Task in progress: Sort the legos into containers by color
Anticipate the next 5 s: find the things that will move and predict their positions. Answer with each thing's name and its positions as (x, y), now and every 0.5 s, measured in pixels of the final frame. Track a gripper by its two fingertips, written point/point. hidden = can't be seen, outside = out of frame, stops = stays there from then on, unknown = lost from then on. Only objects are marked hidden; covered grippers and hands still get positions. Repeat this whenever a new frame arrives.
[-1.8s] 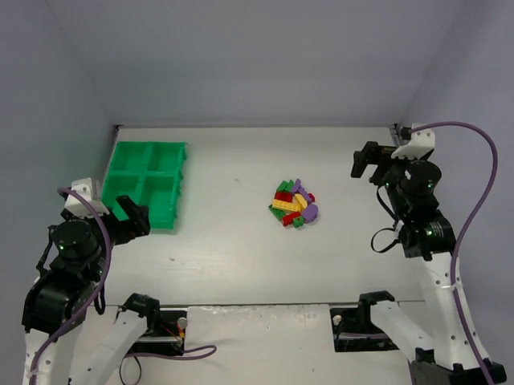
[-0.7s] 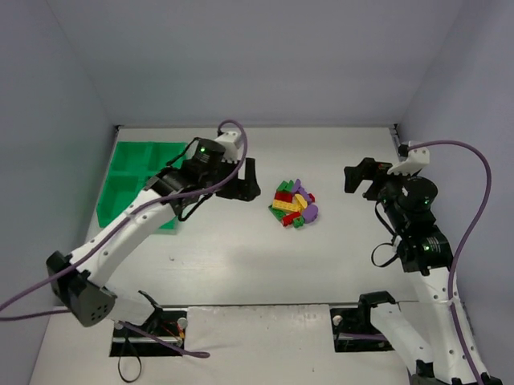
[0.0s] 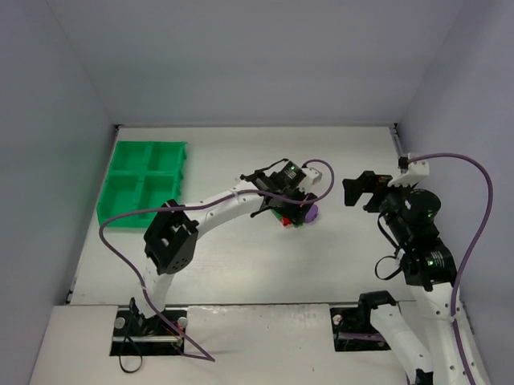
red rectangular lego brick: (291, 218) (291, 218) (291, 218) (293, 218) (284, 199) (276, 182) (280, 179) (284, 177) (287, 176) (288, 177) (279, 177)
small square green lego brick: (298, 222) (298, 222) (298, 222) (299, 222) (291, 204) (286, 184) (288, 182) (292, 180) (295, 178) (297, 178) (299, 181)
robot's left gripper: (293, 213)/(304, 221) (289, 216)/(296, 224) (285, 217)/(290, 223) (291, 219)/(292, 222) (279, 212)/(282, 214) (274, 191)/(277, 192) (277, 185)/(280, 185) (282, 188)/(285, 189) (285, 185)/(288, 185) (286, 187)/(289, 187) (272, 180)/(275, 180)
robot's right gripper: (344, 179)/(374, 180) (343, 182)/(373, 183) (342, 182)/(372, 183) (342, 183)/(372, 183) (335, 186)/(363, 186) (314, 187)/(325, 193) (296, 178)/(306, 186) (286, 173)/(296, 180) (288, 176)/(293, 178) (290, 178)/(294, 180) (294, 179)/(298, 181)

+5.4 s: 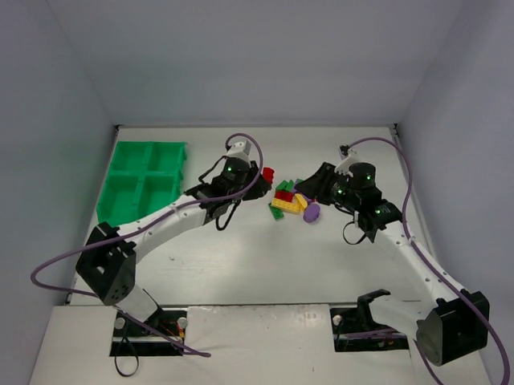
red rectangular lego brick: (267, 176) (165, 141) hidden hidden (140, 163) (140, 163) hidden hidden (140, 163) (140, 163) hidden
small square green lego brick: (300, 184) (301, 192) (302, 193) hidden hidden hidden hidden (230, 226) (230, 226) (230, 226) hidden
robot's left gripper: (265, 185)/(268, 185) (168, 153)/(171, 151) (125, 151)/(128, 150) (129, 148)/(132, 147) (131, 159)/(144, 155) (115, 140)/(140, 131) (154, 176)/(183, 172) (173, 201)/(201, 203) (214, 210)/(237, 219) (229, 219)/(243, 226) (228, 225)/(233, 227)
robot's right gripper: (296, 187)/(301, 189) (298, 194)/(304, 195) (299, 200)/(305, 200) (298, 214)/(304, 215) (285, 232)/(292, 232) (262, 224)/(268, 223) (232, 229)/(239, 226) (233, 223)/(254, 213) (292, 194)/(316, 190) (307, 200)/(332, 197) (309, 203)/(335, 200)

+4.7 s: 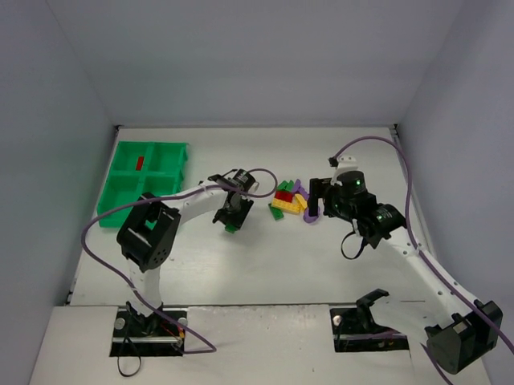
small square green lego brick: (231, 228) hidden hidden hidden (173, 157) stops
flat green lego brick: (276, 212) (276, 212) (276, 212) (276, 212) (276, 212) (276, 212) (276, 212) (276, 212) (275, 211) (264, 216) hidden
robot's left gripper: (231, 225)/(238, 228) (224, 199)/(230, 201) (159, 123)/(165, 123) (171, 151)/(177, 150) (165, 148)/(182, 145) (245, 157)/(262, 162) (271, 197)/(285, 203) (268, 209)/(286, 211) (269, 214)/(285, 215) (262, 220)/(266, 220) (214, 162)/(219, 162)

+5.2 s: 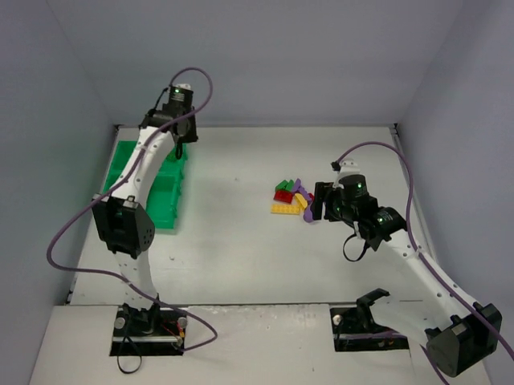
wide red lego brick: (284, 197) (284, 197) (284, 197) (284, 197) (284, 197) (284, 197) (278, 199) (226, 162) (136, 150) (130, 158) (131, 165)
robot's left gripper: (188, 139)/(192, 139) (166, 158)/(173, 157) (170, 149)/(182, 149) (268, 177)/(287, 182) (276, 194)/(295, 197) (275, 195)/(294, 199) (273, 197)/(286, 199) (211, 147)/(225, 146) (129, 154)/(141, 148) (127, 161)/(141, 154) (128, 156)/(146, 149)

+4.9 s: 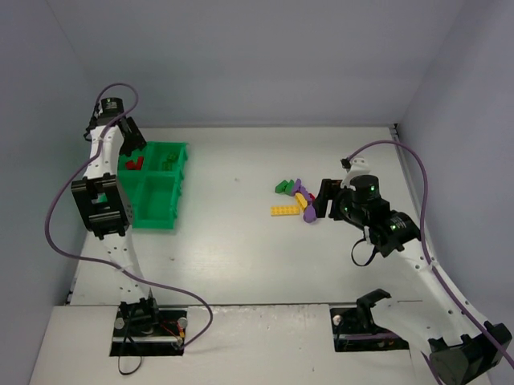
small green lego piece: (281, 187) (281, 187) hidden hidden hidden hidden hidden (161, 166) stops
robot's left gripper: (124, 159)/(142, 150) (236, 152)/(252, 159) (267, 186)/(279, 196) (280, 183)/(287, 190) (274, 187)/(276, 189) (178, 135)/(181, 135) (164, 157)/(177, 156) (199, 144)/(214, 146) (284, 172)/(296, 179) (290, 178)/(301, 184) (291, 185)/(298, 189)

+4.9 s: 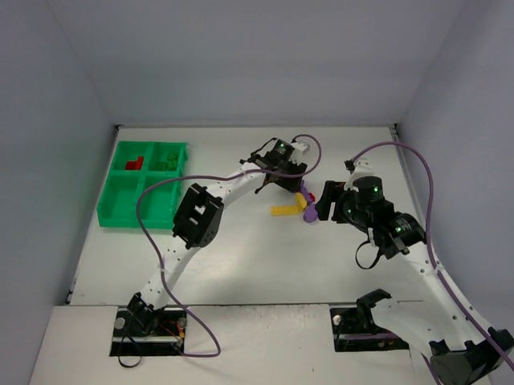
joined green and purple lego piece: (295, 186) (287, 183) (285, 179) (285, 179) (285, 179) hidden hidden hidden hidden (245, 242) (245, 242)
robot's left gripper: (290, 183)/(299, 188) (278, 196)/(278, 196) (253, 187)/(268, 192) (212, 196)/(234, 195) (191, 223)/(214, 215) (188, 226)/(211, 217) (186, 229)/(209, 218) (190, 235)/(211, 222) (195, 237)/(214, 223) (215, 245)/(232, 232) (213, 255)/(228, 244)
robot's right gripper: (316, 206)/(335, 206) (316, 206)/(335, 206) (309, 201)/(326, 201) (278, 174)/(297, 169) (274, 182)/(288, 177) (275, 188)/(282, 185) (243, 230)/(251, 226) (239, 249)/(251, 245) (235, 248)/(252, 240) (262, 224)/(271, 221) (240, 228)/(249, 225)

